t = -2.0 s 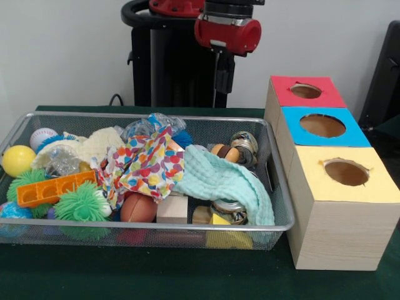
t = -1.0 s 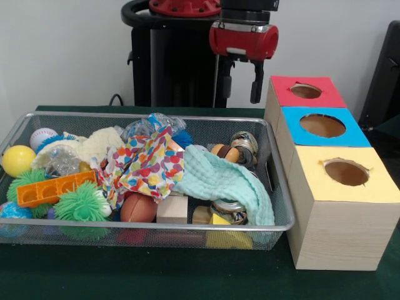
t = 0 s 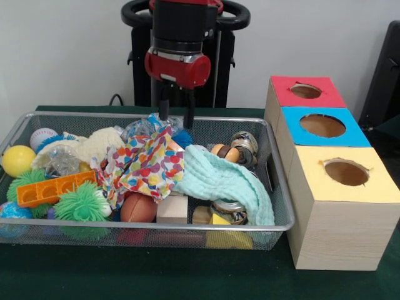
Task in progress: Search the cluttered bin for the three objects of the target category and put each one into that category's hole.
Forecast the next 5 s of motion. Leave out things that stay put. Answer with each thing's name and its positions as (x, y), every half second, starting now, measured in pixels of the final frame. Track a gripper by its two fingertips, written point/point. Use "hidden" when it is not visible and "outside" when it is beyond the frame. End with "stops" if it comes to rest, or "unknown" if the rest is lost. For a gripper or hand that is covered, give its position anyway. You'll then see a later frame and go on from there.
mint green cloth: (225, 182) (226, 182) (226, 183) (225, 182) (226, 181) (227, 180) (228, 180) (227, 176) (224, 170) (222, 162) (224, 157)
folded polka-dot paper: (154, 166) (156, 172) (164, 176) (194, 174) (203, 172) (204, 172) (207, 173) (206, 167) (203, 157) (203, 148) (206, 141)
orange studded block: hidden hidden (179, 163) (186, 164) (188, 163) (188, 162) (188, 161) (187, 157) stops
crushed gold can: (229, 209) (229, 209) (229, 209) (230, 208) (231, 207) (231, 207) (232, 207) (231, 205) (229, 200) (226, 196) (225, 195)
crushed gold can: (244, 149) (244, 149) (244, 149) (244, 149) (244, 149) (244, 149) (245, 149) (245, 147) (246, 145) (247, 142) (249, 138)
robot gripper: (163, 120)/(188, 129) (166, 151)/(191, 160) (177, 168)/(203, 177) (198, 166)/(225, 179) (203, 162)/(231, 175) (205, 163)/(232, 175) (207, 166)/(234, 179) (205, 163)/(232, 174) (200, 151)/(226, 163) (198, 141)/(225, 153) (203, 136)/(229, 146)

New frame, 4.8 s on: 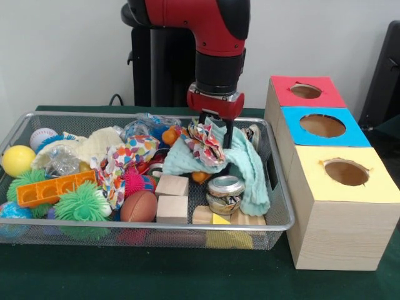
mint green cloth: (222, 159) (228, 154) (230, 150) (233, 148) stops
folded polka-dot paper: (204, 144) (209, 136) (208, 135) (205, 137) stops
robot gripper: (199, 139)/(226, 149) (208, 131)/(234, 140) (208, 122)/(233, 129) (213, 111)/(238, 115) (210, 101)/(237, 104) (192, 102)/(219, 105) (167, 112)/(193, 117) (137, 121)/(162, 128) (89, 128)/(111, 136) (78, 139)/(98, 148) (91, 152)/(110, 161)

